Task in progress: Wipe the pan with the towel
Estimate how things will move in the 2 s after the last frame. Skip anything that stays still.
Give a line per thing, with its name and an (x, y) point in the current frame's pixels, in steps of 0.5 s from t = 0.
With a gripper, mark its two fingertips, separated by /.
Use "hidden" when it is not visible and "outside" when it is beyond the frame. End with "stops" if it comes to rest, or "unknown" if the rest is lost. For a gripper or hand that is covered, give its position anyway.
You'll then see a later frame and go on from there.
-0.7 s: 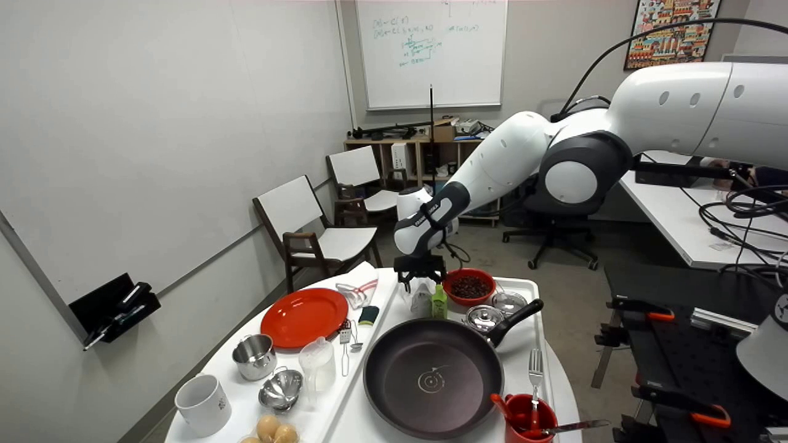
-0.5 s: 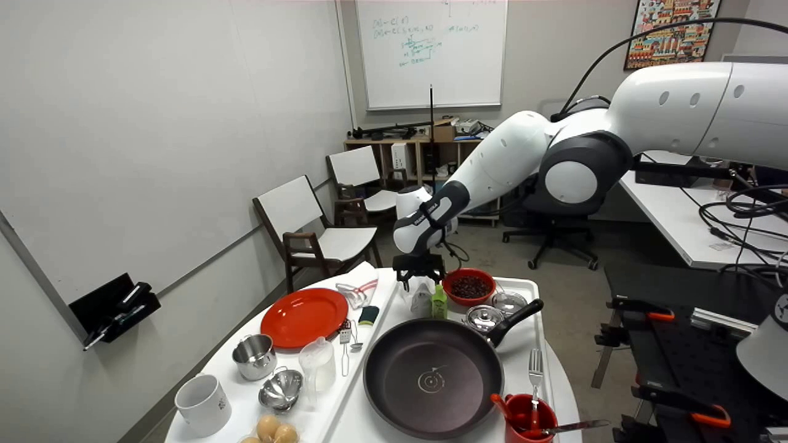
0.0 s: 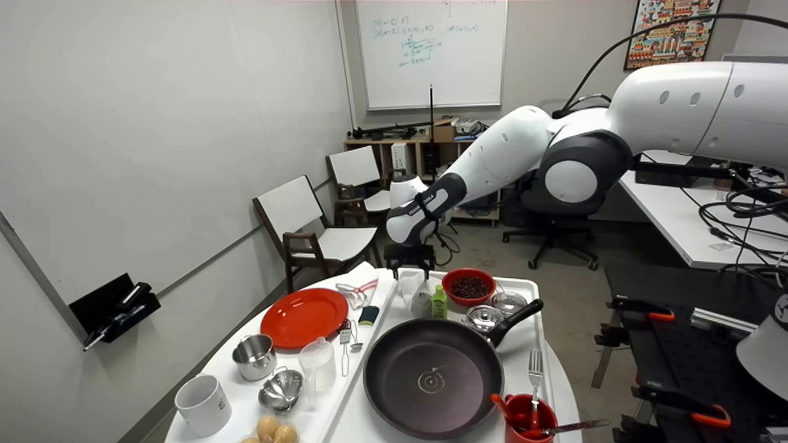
gripper: (425, 278)/(398, 278) (398, 262)/(370, 262) (371, 262)/(343, 267) (378, 273)/(354, 285) (402, 285)/(383, 300)

